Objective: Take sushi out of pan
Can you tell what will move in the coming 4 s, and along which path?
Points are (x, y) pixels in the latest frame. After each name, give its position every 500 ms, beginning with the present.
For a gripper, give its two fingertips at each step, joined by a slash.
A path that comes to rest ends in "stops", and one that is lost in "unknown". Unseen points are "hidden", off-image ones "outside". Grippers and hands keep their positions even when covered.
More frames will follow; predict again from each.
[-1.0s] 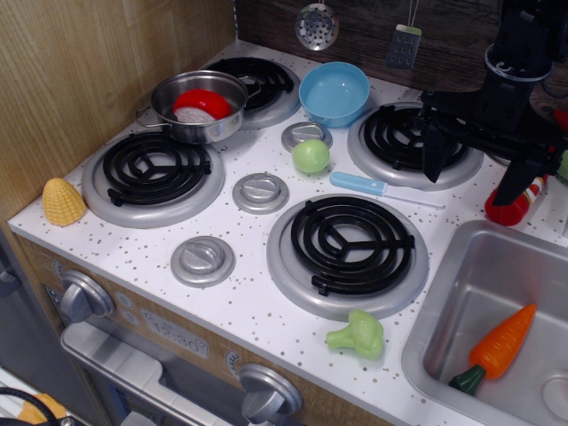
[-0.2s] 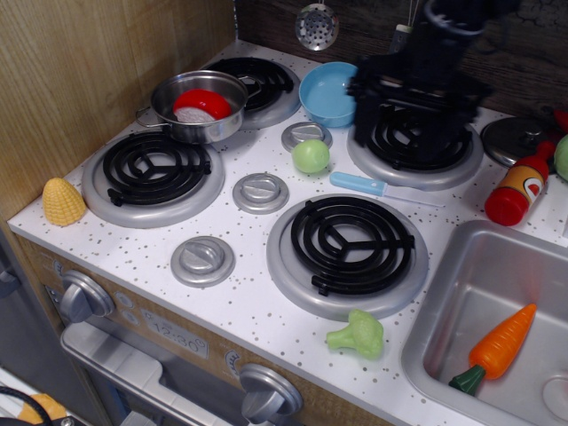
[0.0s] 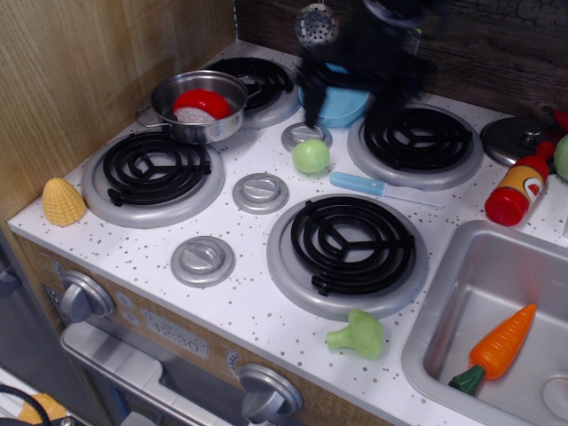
red and white sushi: (201, 107) (201, 107) (201, 107) (201, 107) (201, 107) (207, 106) (204, 108) (185, 86) (181, 99)
black gripper: (310, 125)/(373, 136) (235, 89)/(297, 96) (193, 67)/(250, 70) (184, 84)/(238, 81) (179, 102)/(231, 99) (180, 113)/(232, 108) (182, 119)/(225, 115) (160, 95)/(205, 93) (154, 109)/(200, 102)

